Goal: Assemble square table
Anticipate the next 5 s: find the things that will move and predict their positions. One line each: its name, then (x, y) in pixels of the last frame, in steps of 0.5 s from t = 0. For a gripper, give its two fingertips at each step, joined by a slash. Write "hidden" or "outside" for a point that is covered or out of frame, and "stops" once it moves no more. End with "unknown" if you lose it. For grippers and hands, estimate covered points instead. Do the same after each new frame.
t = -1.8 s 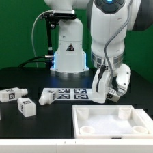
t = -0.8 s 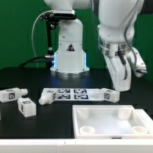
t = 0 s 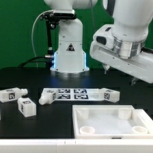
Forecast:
white table leg with markers: (108, 95) (108, 95) (108, 95) (108, 95) (108, 95) (108, 95) (108, 95) (108, 95) (110, 83) (113, 72) (121, 73)
gripper: (110, 75)/(130, 83) (108, 77)/(130, 80) (108, 82)/(127, 77) (112, 88)/(128, 84) (110, 88)/(126, 86) (109, 91)/(125, 89) (106, 96)/(122, 94) (109, 97)/(121, 95) (113, 90)/(120, 89) (115, 71)/(124, 70) (120, 71)/(130, 70)

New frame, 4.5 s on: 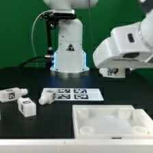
white table leg with markers: (113, 72) (121, 73) (123, 71) (127, 79) (128, 85) (134, 91) (139, 97) (140, 103) (142, 107) (142, 111) (142, 114)
gripper: (115, 71)/(124, 70) (120, 71)/(130, 70) (122, 63)/(133, 62) (124, 68)/(137, 66) (123, 70)/(137, 69) (130, 77)/(145, 75) (133, 81)/(148, 80) (132, 91)/(146, 89) (136, 94)/(150, 92) (136, 96)/(150, 95) (136, 102)/(150, 100)

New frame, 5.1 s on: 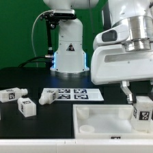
white table leg with markers: (142, 115) (141, 115) (141, 115) (140, 114) (141, 116) (142, 117) (143, 118) stops
gripper: (136, 102)/(150, 100) (129, 104)/outside (127, 109)/outside (132, 108)/(149, 107) (135, 108)/(149, 110) (142, 110)/(149, 114) (128, 109)/outside (125, 111)/outside (136, 111)/outside (136, 110)/(151, 112) (141, 109)/(149, 113)

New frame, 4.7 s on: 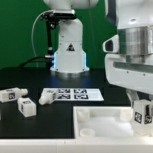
gripper: (139, 109)/(150, 113) (139, 109)/(149, 113) (126, 110)/outside (125, 113)/outside (133, 112)/(149, 111) (135, 109)/(147, 112) (140, 108)/(146, 113) (133, 108)/outside (132, 109)/outside (133, 113)/outside (138, 111)/(152, 113)

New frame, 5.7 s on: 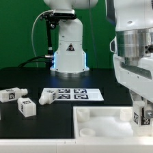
white table leg with markers: (142, 119) (143, 119) (144, 120) (143, 119) (139, 119) (125, 117) (129, 117) (134, 117) (136, 117) stops
white square tabletop: (111, 124) (111, 124) (111, 124) (111, 124) (108, 123) (98, 119) (102, 120) (106, 121) (107, 122) stops
gripper: (140, 111)/(147, 115) (134, 110)/outside (128, 111)/outside (129, 113)/outside (134, 112)/(148, 114) (117, 109)/(130, 113) (128, 109)/(142, 113) (123, 107)/(148, 114) (117, 92)/(150, 99) (114, 88)/(147, 95) (114, 88)/(147, 95)

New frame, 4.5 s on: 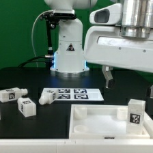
gripper: (114, 88)/(147, 95) (114, 88)/(147, 95) (84, 78)/(115, 82) (64, 77)/(95, 78) (31, 100)/(59, 99) (27, 103)/(55, 99) (27, 99)/(53, 95) (20, 100)/(45, 97) (20, 101)/(45, 99) (15, 104)/(40, 102) (17, 109)/(41, 106)

